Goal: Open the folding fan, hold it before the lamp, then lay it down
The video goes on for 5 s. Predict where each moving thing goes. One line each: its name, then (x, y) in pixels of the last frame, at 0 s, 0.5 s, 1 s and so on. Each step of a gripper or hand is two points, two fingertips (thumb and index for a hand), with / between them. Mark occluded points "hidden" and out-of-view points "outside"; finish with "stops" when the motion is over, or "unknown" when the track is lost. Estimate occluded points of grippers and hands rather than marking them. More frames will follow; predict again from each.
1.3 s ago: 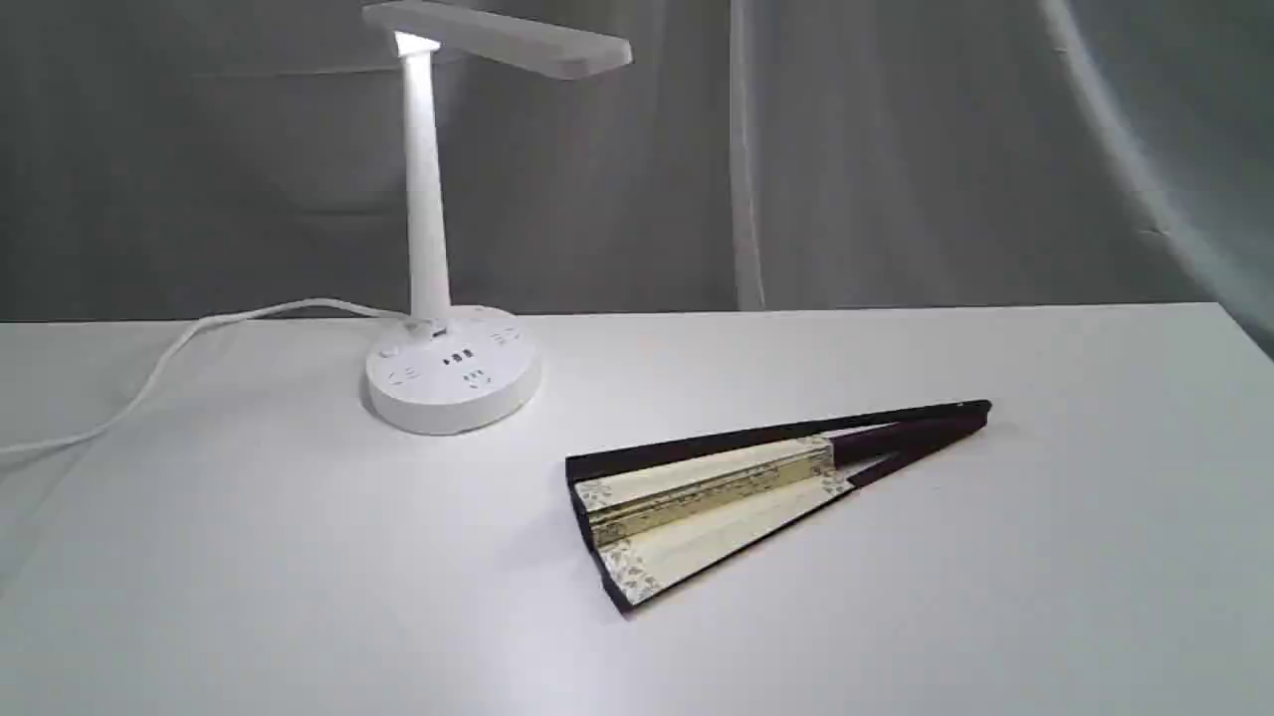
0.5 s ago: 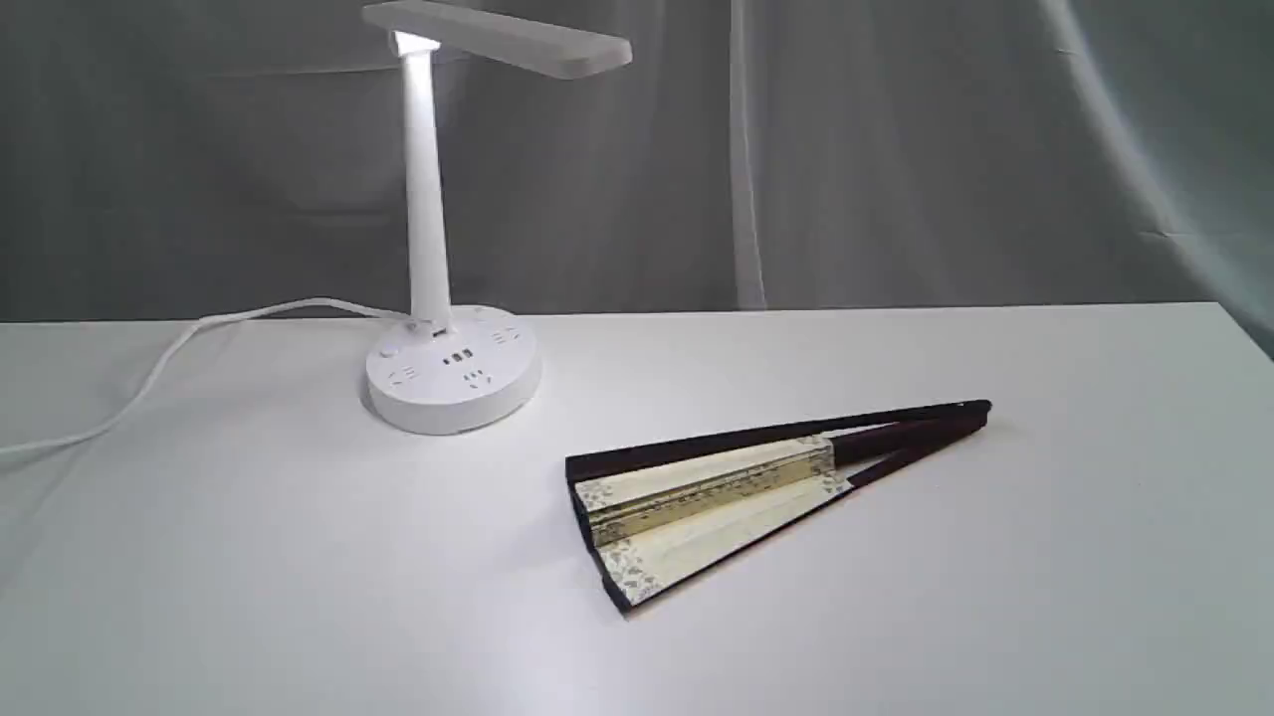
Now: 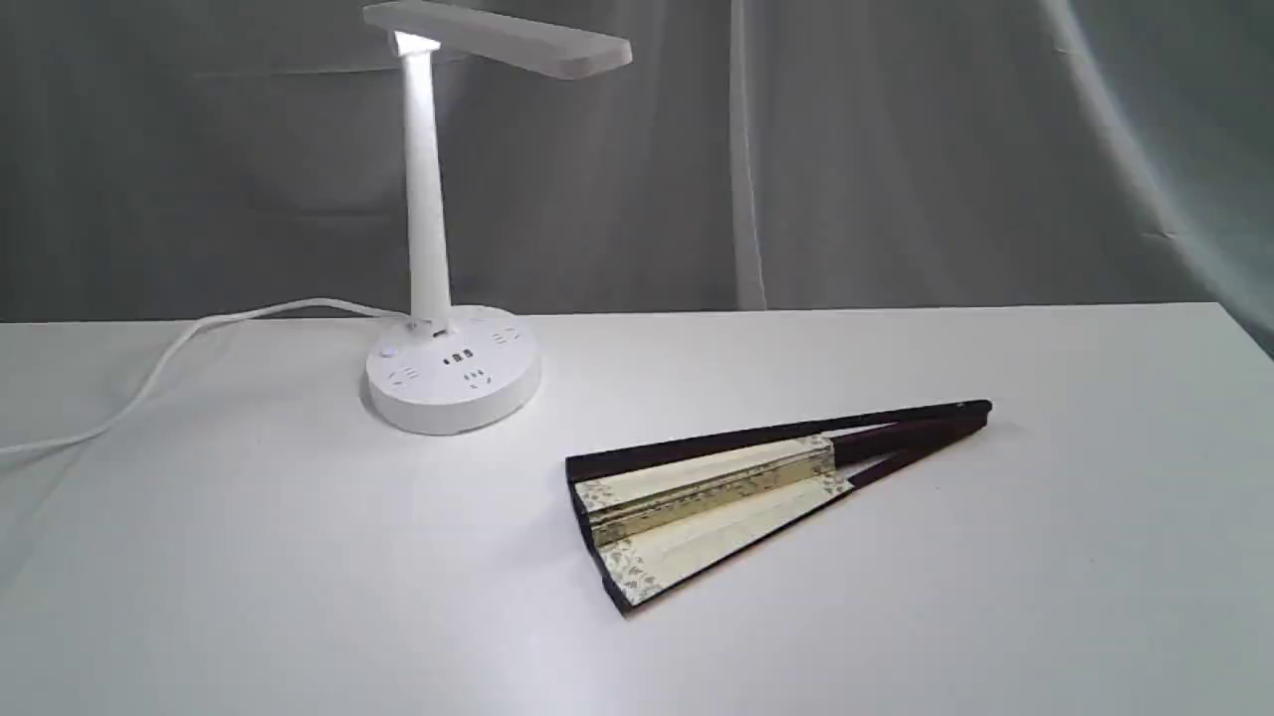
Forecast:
paper folding fan: (741, 493) (741, 493) (741, 493) (741, 493) (741, 493) (741, 493) (738, 493) (739, 496) (762, 457) (768, 436) (751, 449)
robot's left gripper: outside outside outside outside (95, 539)/(135, 542) (139, 590)/(176, 593) (151, 601)/(189, 602) stops
robot's right gripper: outside outside outside (1147, 345)/(1179, 347) (984, 391)/(1055, 393) (927, 401)/(980, 384) (878, 427)/(911, 394) (884, 462)/(903, 424) (921, 484)/(962, 465) (915, 476)/(966, 475) (856, 542)/(910, 538)

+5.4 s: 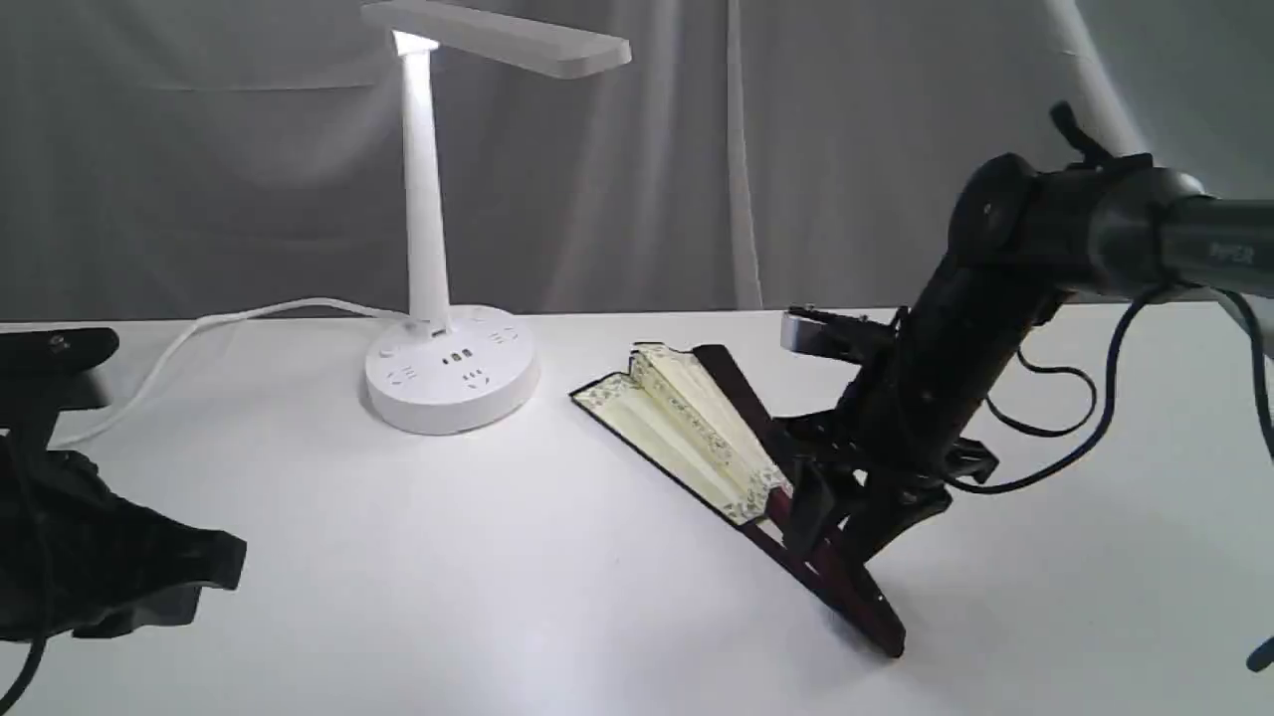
paper folding fan: (727, 465) (727, 465) (727, 465) (722, 464) (712, 459) (703, 454) (717, 424) (745, 354) (754, 315) stops
robot's left gripper: (164, 605)/(202, 604) (245, 572)/(279, 570) (280, 527)/(312, 526) (341, 553)/(372, 554) (361, 546)/(392, 548) (361, 548)/(392, 549) (420, 511)/(449, 509) (400, 426)/(456, 437) (387, 439)/(388, 439) (400, 521)/(400, 521) (402, 549)/(402, 549)
robot's right gripper: (794, 558)/(850, 560) (814, 441)/(865, 465) (785, 429)/(824, 461) (767, 428)/(799, 467) (734, 435)/(767, 470) (744, 450)/(751, 458) (755, 415)/(759, 421) (773, 324)/(777, 330) (787, 293)/(791, 299) stops

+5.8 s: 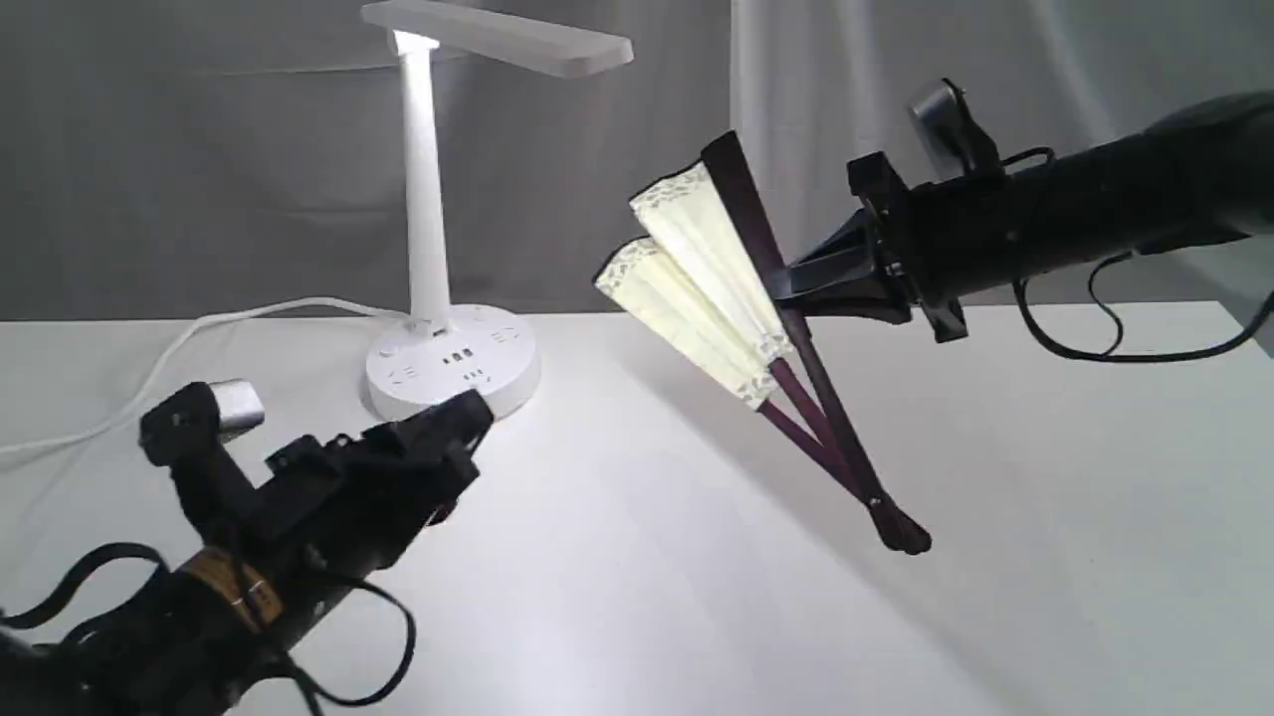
paper folding fan: (739, 314) (683, 333) (662, 339) (647, 344) (660, 341) (670, 331) (666, 307) (664, 340) (628, 377) (610, 401) (592, 375)
hand on the left: outside outside outside outside outside outside (1114, 26)/(1095, 39) (892, 50)/(874, 69) (445, 84)/(434, 105) (151, 88)/(145, 111) outside
robot's left gripper: (452, 427)/(485, 413) (562, 413)/(569, 352) (604, 396)/(597, 332) (611, 374)/(606, 348) (608, 373)/(607, 364) (569, 424)/(568, 419) (515, 414)/(514, 411) (536, 481)/(536, 477) (506, 511)/(505, 508) (513, 572)/(512, 568) (495, 533)/(494, 529)
robot's right gripper: (772, 298)/(776, 304) (713, 314)/(717, 320) (684, 322)/(689, 327) (676, 323)/(681, 329) (688, 322)/(692, 328) (830, 284)/(834, 290) (939, 260)/(943, 271) (956, 283)/(961, 294) (957, 284)/(962, 296) (962, 303)/(967, 314) (965, 243)/(970, 255)

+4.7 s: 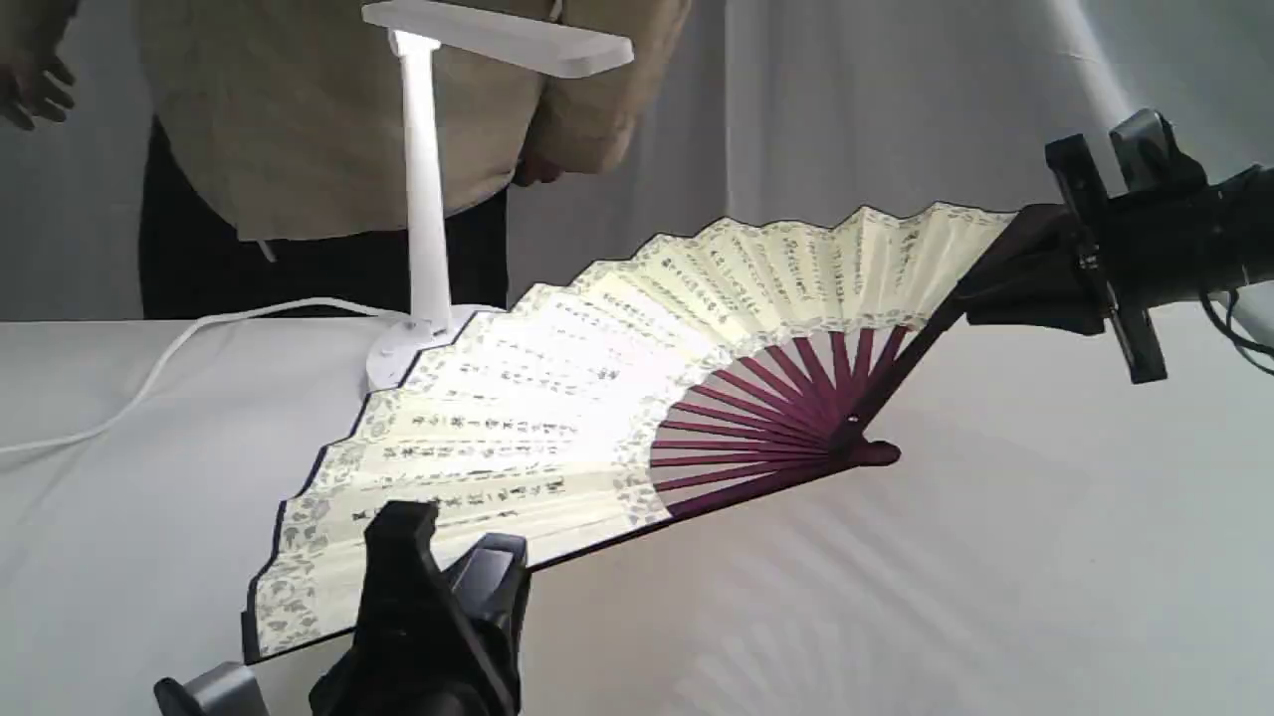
paper folding fan: (607, 408) (581, 354) (556, 279) (532, 205) (533, 210) (534, 215) (541, 231) (570, 291) (600, 352) (645, 416) (705, 469)
robot's left gripper: (511, 568)/(510, 564) (487, 513)/(486, 509) (430, 400)/(428, 397) (412, 377)/(411, 373) (412, 377)/(411, 373) (412, 377)/(411, 373) (409, 393)/(408, 390) (432, 446)/(432, 443) (462, 506)/(462, 503) (509, 591)/(509, 588) (579, 627)/(579, 623)
robot's right gripper: (962, 300)/(968, 311) (967, 211)/(972, 224) (973, 86)/(976, 99) (973, 71)/(975, 84) (973, 71)/(975, 84) (973, 71)/(975, 84) (974, 108)/(977, 121) (964, 179)/(968, 190) (961, 252)/(966, 263) (965, 363)/(971, 373) (1023, 431)/(1029, 441)

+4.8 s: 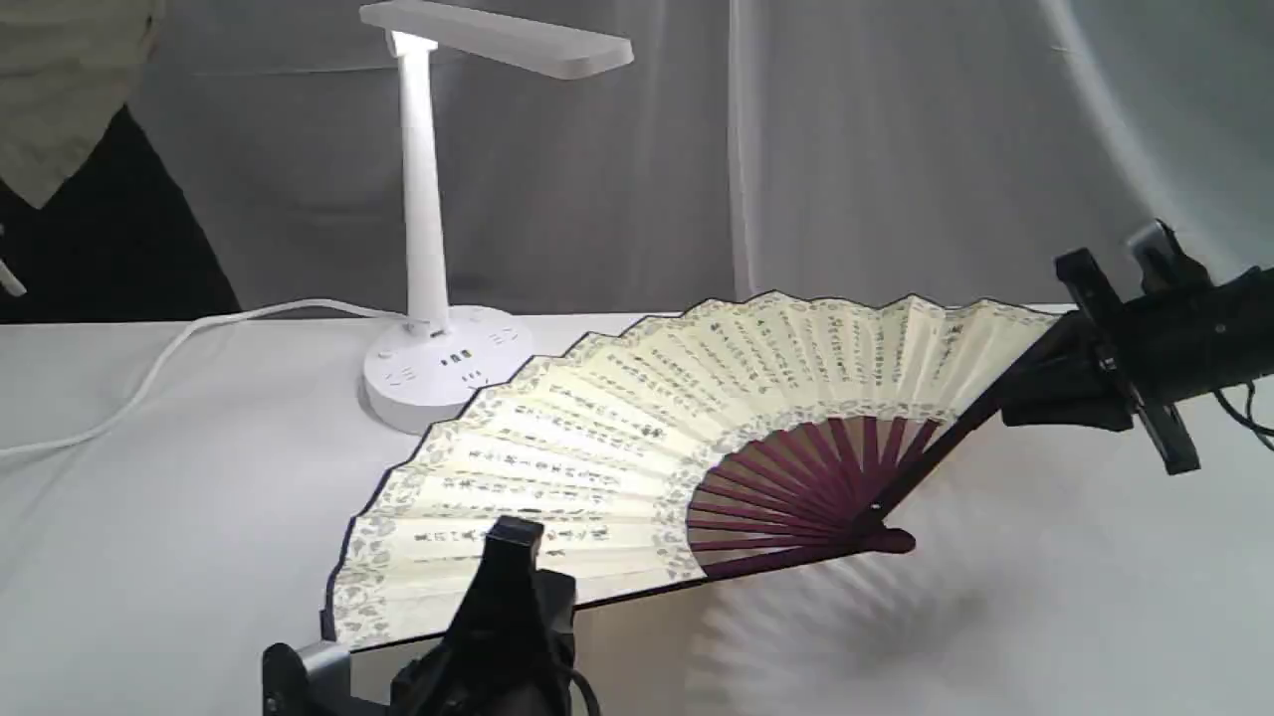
paper folding fan: (687, 457) (733, 485) (733, 485) (748, 473) (748, 479) stops
robot's left gripper: (561, 609)/(561, 606) (607, 639)/(607, 635) (607, 647)/(608, 634) (582, 650)/(593, 569) (551, 645)/(577, 559) (479, 604)/(520, 549) (310, 528)/(310, 528) (84, 522)/(85, 522) (44, 430)/(44, 430) (28, 454)/(28, 454) (69, 455)/(69, 455)
robot's right gripper: (998, 406)/(1005, 416) (1030, 464)/(1036, 475) (1030, 460)/(1036, 471) (1017, 431)/(1059, 499) (1055, 428)/(1101, 503) (1078, 390)/(1113, 443) (1042, 432)/(1043, 433) (1102, 448)/(1102, 448) (1165, 420)/(1165, 420) (1243, 445)/(1243, 445) outside

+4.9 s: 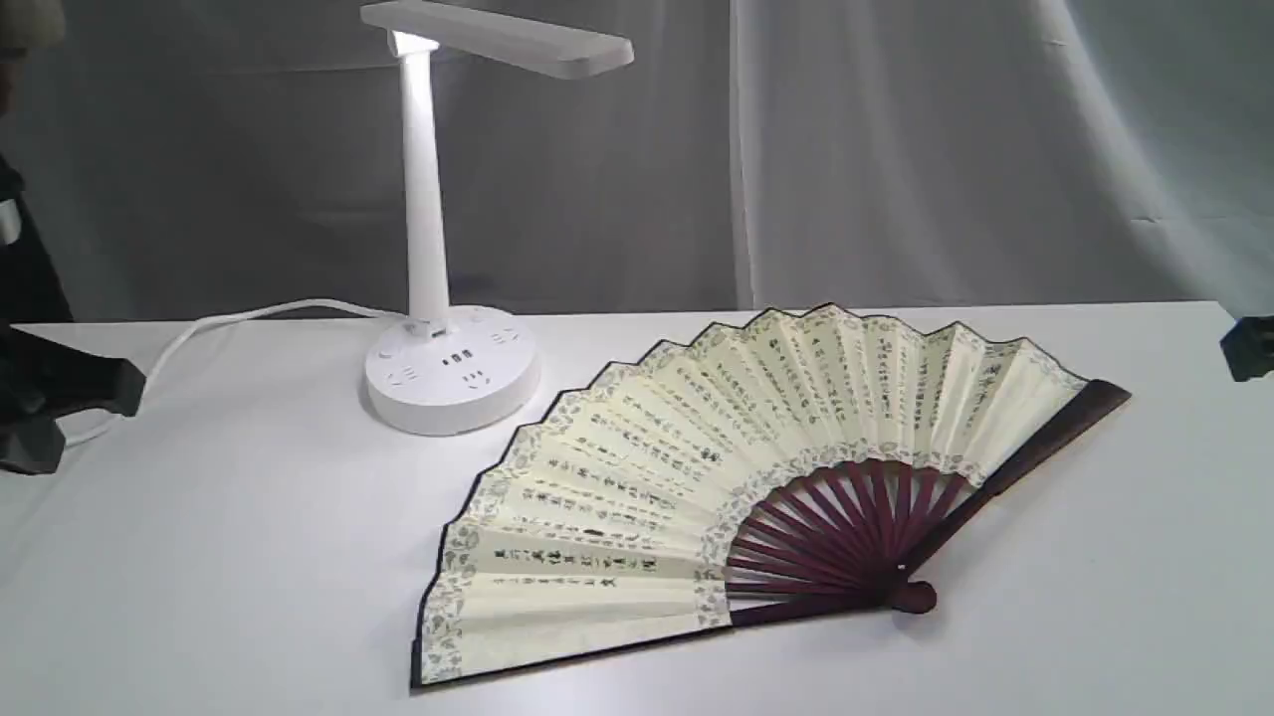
robot's left gripper: (60, 455)/(60, 455) (67, 455)/(67, 455) outside outside outside outside outside outside outside outside outside

